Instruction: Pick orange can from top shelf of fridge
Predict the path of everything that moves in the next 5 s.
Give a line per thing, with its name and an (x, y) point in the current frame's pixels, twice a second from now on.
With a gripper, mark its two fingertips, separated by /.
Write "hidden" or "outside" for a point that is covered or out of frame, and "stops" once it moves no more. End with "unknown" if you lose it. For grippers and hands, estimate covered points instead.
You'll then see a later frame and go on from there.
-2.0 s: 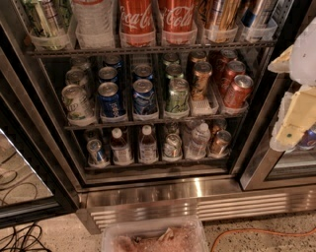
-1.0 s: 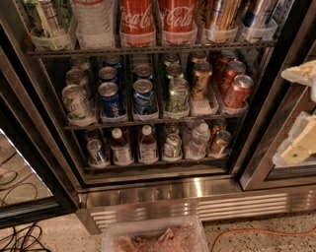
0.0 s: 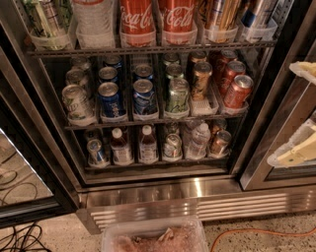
robot gripper: (269, 161)/(291, 66) (262, 157)/(300, 67) (260, 158)/(314, 74) (256, 155)/(314, 74) (259, 149)/(314, 76) (263, 144)/(314, 76) (262, 143)/(314, 75) (269, 124)/(314, 62) (276, 104)/(314, 49) (278, 107)/(314, 51) (284, 117)/(314, 57)

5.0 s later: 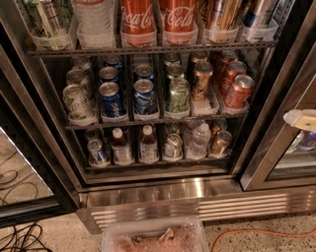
robot gripper: (284, 117)/(314, 57) (283, 122)/(314, 62) (282, 128)/(314, 66) (268, 128)/(290, 67) (262, 127)/(283, 67) (241, 128)/(271, 67) (222, 128)/(252, 64) (216, 125)/(254, 64) (199, 119)/(254, 63) (190, 110)/(251, 54) (184, 102)/(250, 52)

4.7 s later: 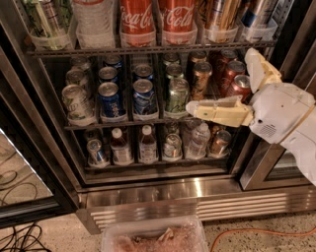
robot gripper: (187, 107)/(250, 51) (182, 100)/(250, 53) (178, 96)/(248, 50) (173, 93)/(245, 46) (170, 84)/(246, 36) (171, 75)/(247, 31) (176, 66)/(255, 23) (181, 60)/(262, 17) (177, 63)/(256, 20) (173, 66)/(250, 24) (172, 66)/(246, 25)

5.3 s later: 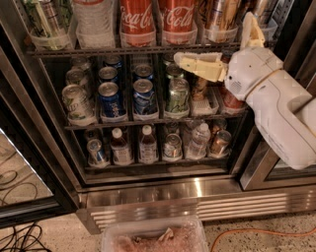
robot gripper: (175, 58)/(249, 15) (175, 52)/(249, 10) (177, 43)/(247, 7) (179, 40)/(242, 7) (178, 42)/(239, 7) (176, 42)/(243, 5) (174, 41)/(248, 3) (174, 39)/(247, 3) (179, 32)/(247, 0) (179, 33)/(248, 0) (186, 28)/(251, 0)

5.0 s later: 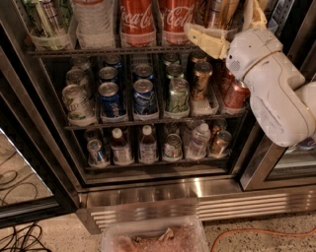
robot gripper: (186, 28)/(251, 0) (188, 25)/(252, 0) (188, 24)/(249, 0) (188, 23)/(244, 0) (190, 21)/(243, 0) (193, 20)/(245, 0) (198, 18)/(249, 0) (194, 21)/(244, 0) (191, 22)/(241, 0) (192, 17)/(243, 0) (197, 12)/(241, 0)

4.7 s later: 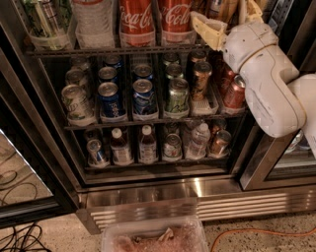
orange can: (221, 15) (220, 14) (220, 14) (220, 14) (221, 12) (223, 7) (225, 2) (226, 6) (227, 8) (225, 7) hidden
robot gripper: (192, 15)/(243, 0) (199, 10)/(240, 0) (201, 7)/(237, 0) (201, 7)/(236, 0) (202, 5)/(237, 0) (204, 2)/(240, 0) (204, 0)/(242, 0) (204, 1)/(243, 0) (205, 2)/(244, 0) (203, 1)/(242, 0) (198, 0)/(237, 0)

